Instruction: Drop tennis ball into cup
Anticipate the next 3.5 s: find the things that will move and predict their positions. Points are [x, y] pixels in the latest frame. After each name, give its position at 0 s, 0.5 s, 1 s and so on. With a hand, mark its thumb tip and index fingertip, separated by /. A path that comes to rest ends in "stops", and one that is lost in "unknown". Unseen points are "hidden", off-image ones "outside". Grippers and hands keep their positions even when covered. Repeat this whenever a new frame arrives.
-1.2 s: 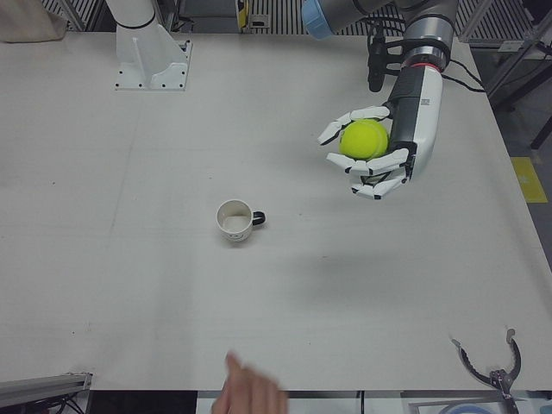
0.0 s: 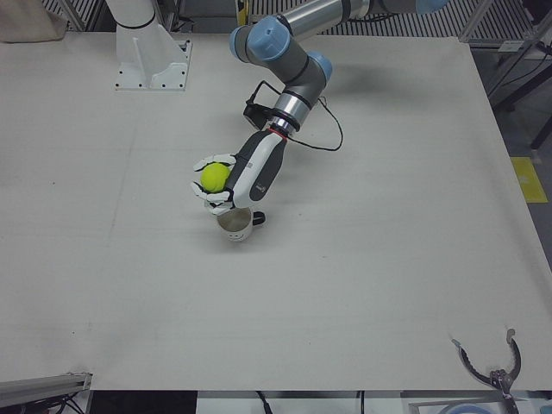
yellow tennis ball: [216, 178] [217, 184] [220, 187] [224, 184] [226, 183] [225, 188] [227, 197] [237, 219]
white five-fingered robot hand: [194, 169]/[191, 184] [195, 175]/[193, 191] [197, 178]/[194, 194] [199, 175]/[197, 193] [201, 173]/[198, 198] [199, 173]/[197, 220] [198, 173]/[196, 239] [198, 173]/[194, 237]

